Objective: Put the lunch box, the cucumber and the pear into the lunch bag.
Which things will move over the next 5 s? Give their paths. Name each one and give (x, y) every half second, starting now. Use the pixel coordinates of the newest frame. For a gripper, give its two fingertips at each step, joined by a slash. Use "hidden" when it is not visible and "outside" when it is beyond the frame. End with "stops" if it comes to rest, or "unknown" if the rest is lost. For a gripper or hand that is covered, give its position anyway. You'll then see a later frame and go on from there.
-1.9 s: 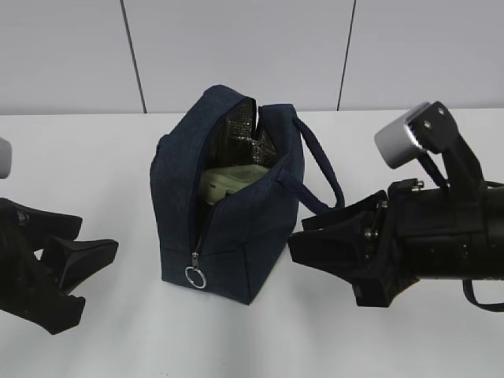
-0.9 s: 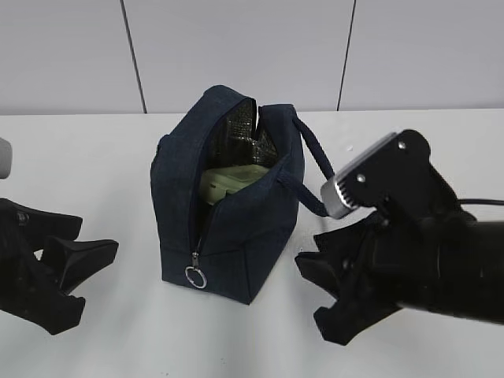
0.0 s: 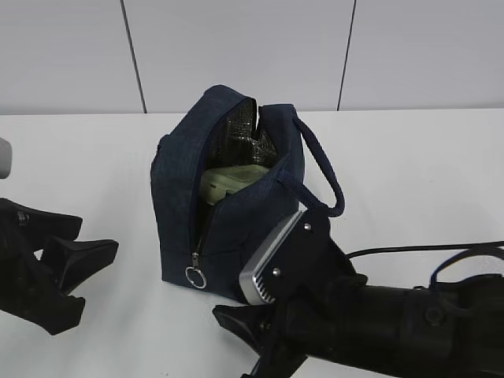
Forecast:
robot's left gripper: (91, 234)/(115, 250) (91, 234)/(115, 250) (91, 234)/(115, 250) (91, 234)/(115, 250) (91, 234)/(115, 250) (91, 234)/(115, 250) (91, 234)/(115, 250) (91, 234)/(115, 250) (91, 234)/(115, 250) (97, 247)/(120, 262) (96, 243)/(119, 259)
robot's right gripper: (219, 316)/(234, 294) (194, 314)/(209, 294) (197, 297)/(213, 279) (197, 299)/(211, 282) (198, 296)/(209, 284) (195, 291)/(205, 280) (198, 288)/(202, 284) (205, 291)/(205, 291) (210, 278)/(210, 278) (213, 261)/(213, 261) (203, 235)/(203, 235)

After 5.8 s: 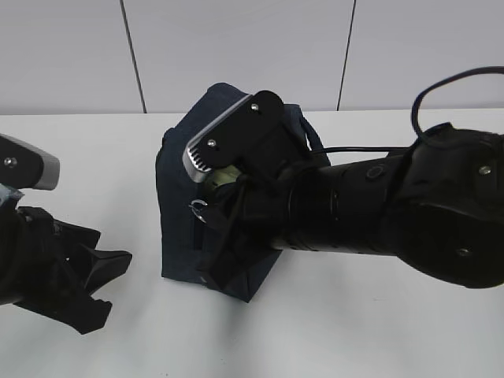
robot's left gripper: (109, 247)/(129, 261) (118, 243)/(138, 258) (142, 241)/(160, 260) (144, 233)/(160, 253) (156, 243)/(172, 262) (160, 243)/(176, 261) (178, 235)/(189, 246) (184, 240)/(185, 240) stops
robot's right gripper: (207, 215)/(207, 215) (204, 200)/(204, 200) (206, 201)/(206, 201) (206, 201)/(206, 201) (206, 201)/(206, 201) (206, 193)/(206, 193) (208, 195)/(208, 195) (196, 169)/(196, 169) (216, 139)/(216, 139) (227, 111)/(227, 111) (235, 89)/(235, 89)

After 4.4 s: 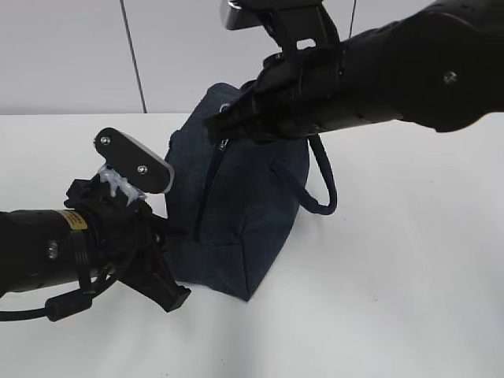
robot's left gripper: (184, 238)/(185, 239) (184, 239)/(185, 240) (184, 241)/(185, 242) (184, 243)/(185, 244) (184, 243)/(185, 244) (185, 244)/(186, 244) (185, 242)/(186, 243) (182, 244)/(188, 250) (169, 238)/(193, 257) (106, 264)/(127, 281) outside/(18, 234)
robot's right gripper: (234, 118)/(234, 118) (229, 90)/(229, 90) (247, 74)/(247, 74) (246, 75)/(246, 75) (275, 82)/(275, 82) (273, 94)/(273, 94) (271, 108)/(271, 108) (273, 103)/(285, 103) (269, 59)/(300, 57) (275, 78)/(305, 75) (356, 125)/(390, 120)

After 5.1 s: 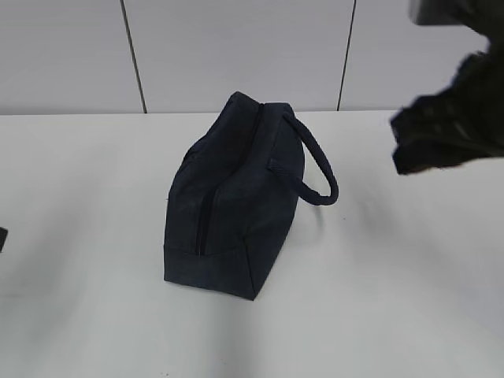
robot's right gripper: (391, 159)/(427, 153) outside outside outside stops

